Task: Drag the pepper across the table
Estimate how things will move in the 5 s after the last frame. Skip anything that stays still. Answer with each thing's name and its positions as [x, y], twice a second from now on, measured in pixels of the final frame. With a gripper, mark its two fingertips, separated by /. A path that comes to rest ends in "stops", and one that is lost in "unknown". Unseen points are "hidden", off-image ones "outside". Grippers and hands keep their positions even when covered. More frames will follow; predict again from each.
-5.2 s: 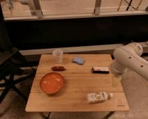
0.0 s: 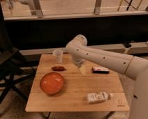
robot's right gripper: [83, 75]/[74, 63] [82, 75]/[72, 64] [79, 75]/[68, 65] [78, 75]/[66, 66] [76, 75]/[64, 68] [73, 75]/[61, 68] [72, 75]/[60, 69] [71, 75]/[58, 69] [69, 75]/[57, 70] [67, 76]/[55, 71] [67, 76]/[55, 72]

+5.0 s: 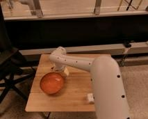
orange bowl: [52, 83] [52, 84] [52, 84] [52, 84] [52, 85] [51, 85] [51, 85] [51, 86] stops
robot's right gripper: [67, 76]/[55, 72] [67, 77]/[54, 72] [67, 77]/[54, 73] [66, 77]/[55, 74] [66, 78]/[54, 74] [64, 77]/[56, 75] [64, 77]/[56, 75] [61, 76]/[59, 76] [62, 77]/[60, 76] [64, 78]/[62, 77] [64, 79]/[62, 79]

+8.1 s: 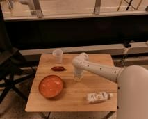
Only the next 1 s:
robot's right gripper: [78, 81]/[75, 80] [80, 82]/[69, 77] [81, 81]/[68, 75]

